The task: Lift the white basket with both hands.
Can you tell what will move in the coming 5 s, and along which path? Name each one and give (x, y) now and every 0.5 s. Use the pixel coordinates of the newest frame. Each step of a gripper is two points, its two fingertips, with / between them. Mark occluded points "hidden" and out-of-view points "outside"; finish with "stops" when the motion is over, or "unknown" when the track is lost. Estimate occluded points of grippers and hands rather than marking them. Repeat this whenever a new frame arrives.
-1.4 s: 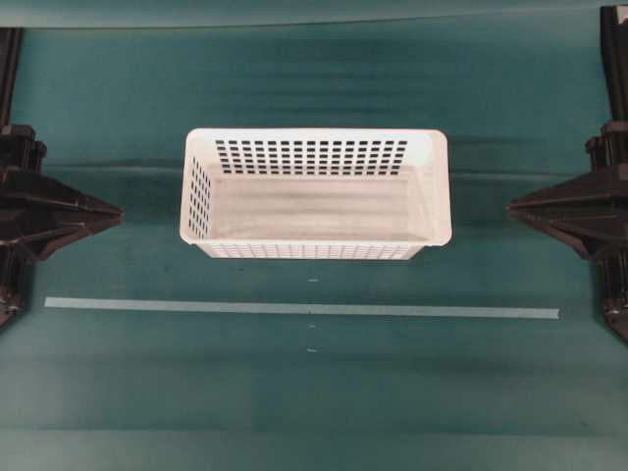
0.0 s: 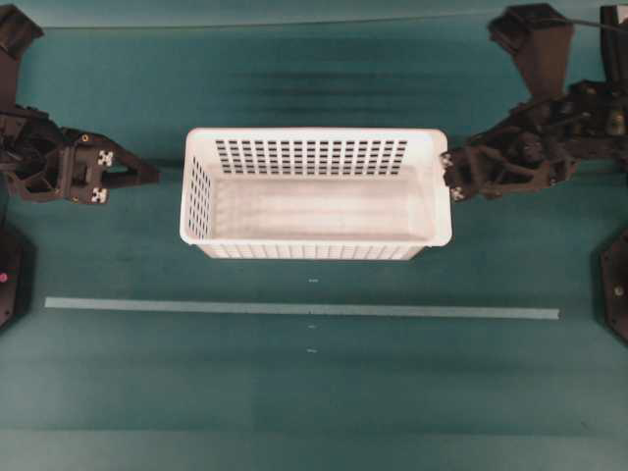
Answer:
robot's left gripper: (164, 170)/(164, 170) (143, 170)/(143, 170) (157, 161)/(158, 161) (147, 159)/(196, 158) (163, 168)/(221, 164) (185, 184)/(242, 182) (186, 194)/(243, 188) (193, 193)/(241, 188) (215, 191)/(221, 190) (211, 192)/(218, 191) (209, 189)/(216, 188)
robot's right gripper: (444, 177)/(444, 177) (443, 154)/(444, 154) (443, 165)/(448, 164) (414, 171)/(475, 163) (407, 171)/(472, 170) (403, 180)/(463, 185) (400, 191)/(459, 195) (402, 191)/(451, 196) (417, 195)/(429, 197) (413, 192)/(425, 194) (412, 192)/(424, 193)

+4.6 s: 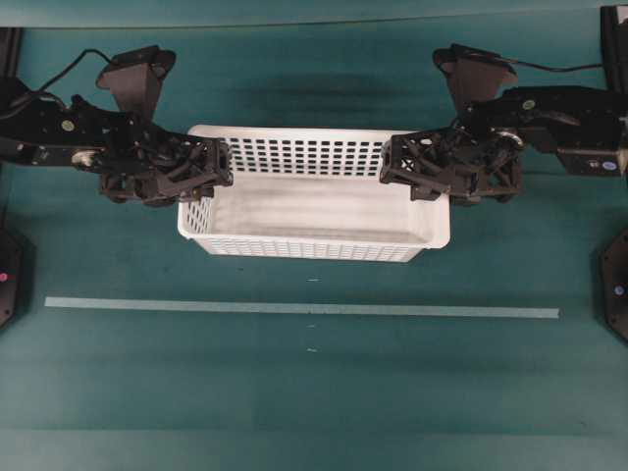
white plastic basket: (314, 192) (314, 194) (314, 204) (313, 234) (315, 269) (316, 284) (317, 288) stops
robot's left gripper: (211, 191)/(218, 190) (209, 189)/(216, 188) (211, 204)/(217, 203) (209, 235)/(215, 234) (211, 269)/(216, 269) (217, 290)/(222, 290) (216, 291)/(221, 291) (212, 293)/(218, 293) (211, 294)/(216, 294) (184, 292)/(235, 296) (180, 289)/(230, 293)
robot's right gripper: (412, 192)/(424, 194) (412, 193)/(424, 194) (417, 203)/(429, 204) (412, 226)/(425, 227) (415, 267)/(428, 268) (420, 282)/(432, 282) (416, 289)/(427, 289) (415, 290)/(427, 291) (415, 290)/(426, 290) (386, 291)/(442, 292) (389, 287)/(450, 289)

